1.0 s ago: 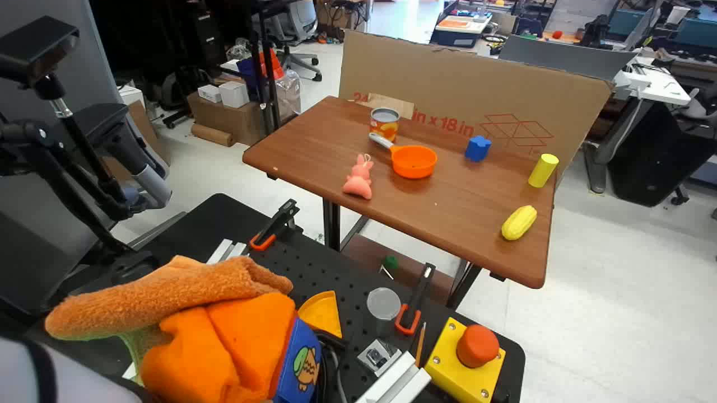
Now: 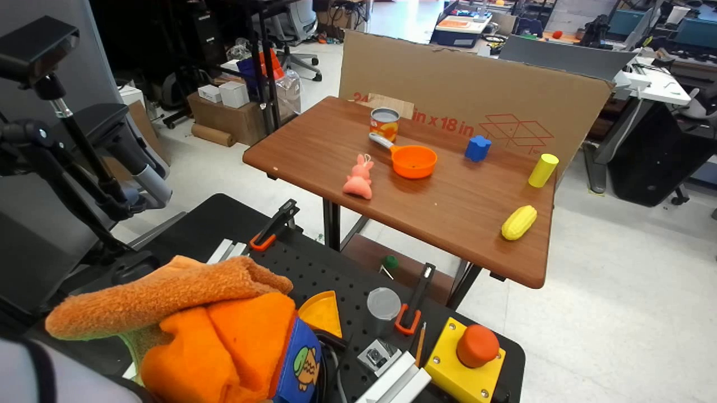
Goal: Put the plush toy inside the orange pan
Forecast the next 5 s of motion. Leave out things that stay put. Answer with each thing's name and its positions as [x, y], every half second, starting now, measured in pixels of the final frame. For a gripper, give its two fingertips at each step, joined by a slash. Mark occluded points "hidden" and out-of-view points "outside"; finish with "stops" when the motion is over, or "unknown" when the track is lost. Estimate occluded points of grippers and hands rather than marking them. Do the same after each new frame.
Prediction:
pink plush bunny: [358, 178] [358, 178] [358, 178] [358, 178] [361, 180] [371, 182] [372, 157] [395, 91] [405, 102] [412, 120] [419, 139]
gripper: [320, 9]/outside [390, 84]/[338, 69] [403, 144]/[354, 131] [395, 175]/[349, 161] [389, 193]/[353, 184] [378, 196]/[368, 193] [373, 171]/[370, 171] [399, 97]/[396, 97] [406, 106]/[404, 105] [412, 129]/[409, 128] [418, 143]/[416, 143]

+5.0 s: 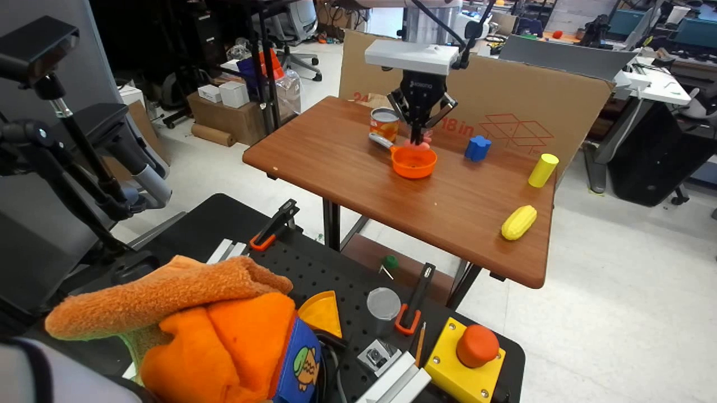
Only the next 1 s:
gripper: [418, 143]/[416, 143] [422, 162]/[410, 159] [427, 160]/[391, 150]

